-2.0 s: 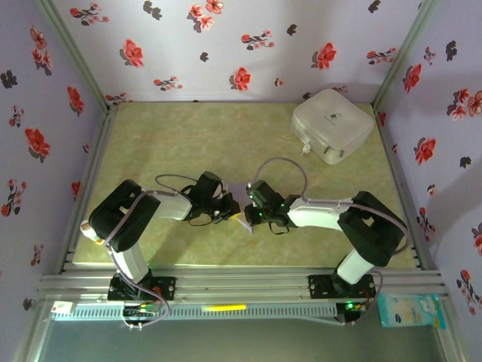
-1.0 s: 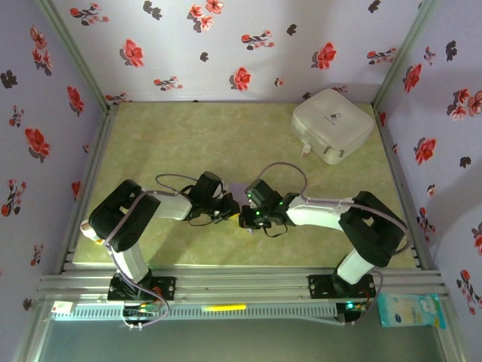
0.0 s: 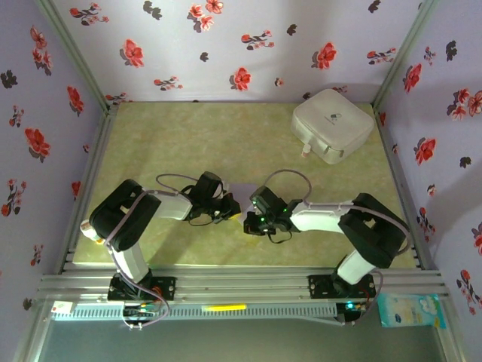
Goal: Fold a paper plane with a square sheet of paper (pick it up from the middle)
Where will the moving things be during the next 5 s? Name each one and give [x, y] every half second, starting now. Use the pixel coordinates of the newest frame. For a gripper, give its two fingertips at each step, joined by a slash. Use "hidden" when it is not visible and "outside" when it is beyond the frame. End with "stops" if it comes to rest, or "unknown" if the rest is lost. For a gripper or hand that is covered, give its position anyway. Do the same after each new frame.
robot's left gripper: [241, 212]/[241, 212] [241, 212]/[241, 212] [240, 212]/[240, 212] [239, 212]/[239, 212] [239, 211]/[239, 210] [244, 211]/[244, 211] [237, 214]/[237, 214] [227, 207]/[227, 207] [222, 195]/[224, 195] [239, 203]/[240, 202] [234, 209]/[234, 209]
robot's right gripper: [246, 229]/[247, 230] [251, 235]/[252, 235] [249, 221]/[250, 222] [242, 221]/[243, 221] [246, 225]/[246, 225] [246, 225]/[246, 225] [246, 225]/[246, 225] [245, 224]/[245, 224] [245, 224]/[245, 224] [247, 224]/[247, 224] [245, 219]/[247, 219]

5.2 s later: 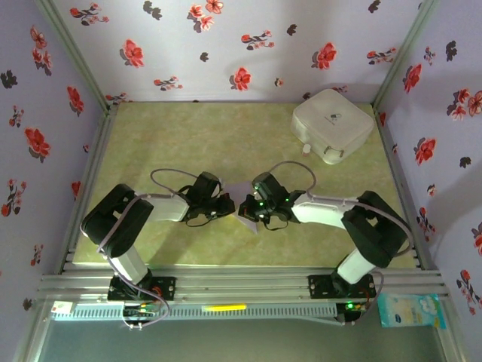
folded lilac paper: [242, 203] [242, 203] [242, 203] [241, 202] [241, 202] [241, 202] [240, 202] [241, 202] [237, 201] [233, 198] [232, 199]
robot's right gripper: [240, 213]/[240, 213] [241, 220]/[241, 220] [237, 217]/[237, 217] [251, 231]/[251, 231] [250, 215]/[250, 215] [251, 224]/[251, 224] [251, 224]/[251, 224] [252, 224]/[252, 224] [252, 224]/[252, 224] [253, 224]/[253, 224] [240, 212]/[240, 212]

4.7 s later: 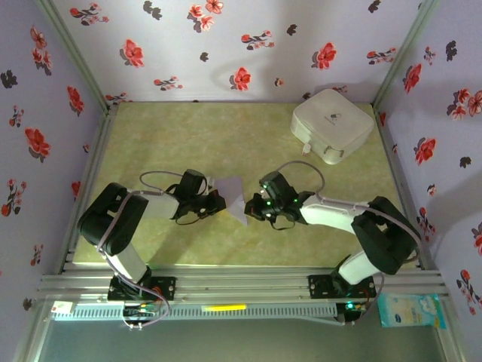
folded lilac paper: [232, 198] [233, 199] [233, 201] [235, 204] [240, 209] stops
robot's left gripper: [226, 206]/[226, 206] [226, 206]/[226, 206] [219, 203]/[219, 203] [211, 201]/[212, 201] [217, 206]/[221, 204] [217, 210]/[221, 207] [218, 209]/[223, 204] stops
robot's right gripper: [246, 212]/[246, 212] [241, 214]/[241, 214] [241, 214]/[241, 214] [247, 221]/[247, 221] [252, 215]/[258, 216] [252, 214]/[255, 215] [254, 211]/[255, 211] [251, 208]/[255, 209] [248, 207]/[253, 209] [250, 208]/[250, 208] [250, 206]/[250, 206]

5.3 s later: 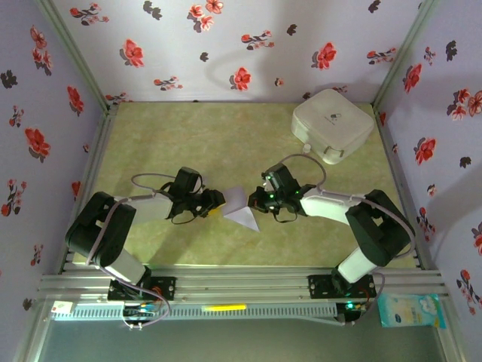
robot's left gripper: [219, 208]/[225, 202] [219, 208]/[225, 203] [221, 206]/[226, 201] [223, 204]/[228, 201] [228, 201]/[231, 198] [233, 201]/[237, 197] [236, 202]/[239, 199] [234, 193]/[234, 193] stops
robot's right gripper: [249, 204]/[249, 204] [251, 205]/[251, 205] [251, 205]/[251, 205] [252, 207]/[252, 207] [258, 202]/[265, 205] [257, 213]/[267, 213] [260, 216]/[270, 214] [266, 213]/[281, 209] [264, 216]/[279, 210] [252, 222]/[263, 212] [249, 220]/[258, 211]

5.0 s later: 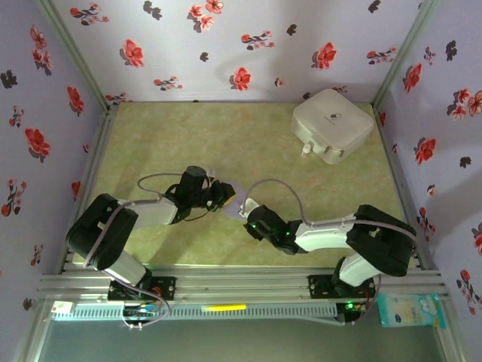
folded lilac paper: [238, 203] [237, 203] [237, 203] [237, 203] [237, 203] [237, 203] [235, 204] [233, 205] [231, 205] stops
robot's left gripper: [235, 195]/[237, 193] [235, 195]/[237, 193] [235, 195]/[236, 193] [235, 195]/[236, 193] [235, 195]/[236, 193] [235, 195]/[236, 193] [228, 197]/[233, 192] [222, 197]/[229, 191] [221, 197]/[227, 190] [220, 196]/[223, 192] [220, 195]/[222, 193]
robot's right gripper: [249, 220]/[258, 211] [247, 217]/[256, 209] [248, 213]/[254, 208] [250, 213]/[253, 209] [252, 212]/[254, 210] [252, 213]/[253, 211] [249, 215]/[250, 215] [245, 216]/[246, 215] [240, 214]/[241, 214] [236, 215]/[237, 215] [235, 215]/[236, 215]

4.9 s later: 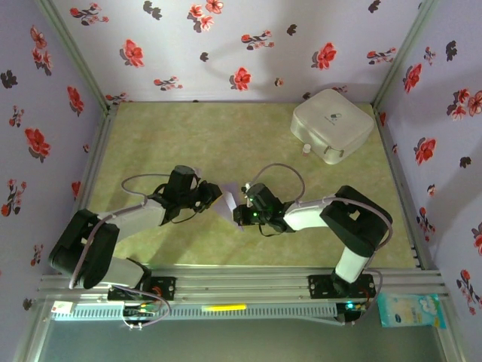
robot's left gripper: [220, 195]/[222, 193] [221, 197]/[223, 196] [224, 200]/[224, 200] [222, 205]/[222, 205] [221, 207]/[221, 206] [221, 200]/[221, 200] [229, 195]/[229, 195] [232, 197]/[232, 197] stops

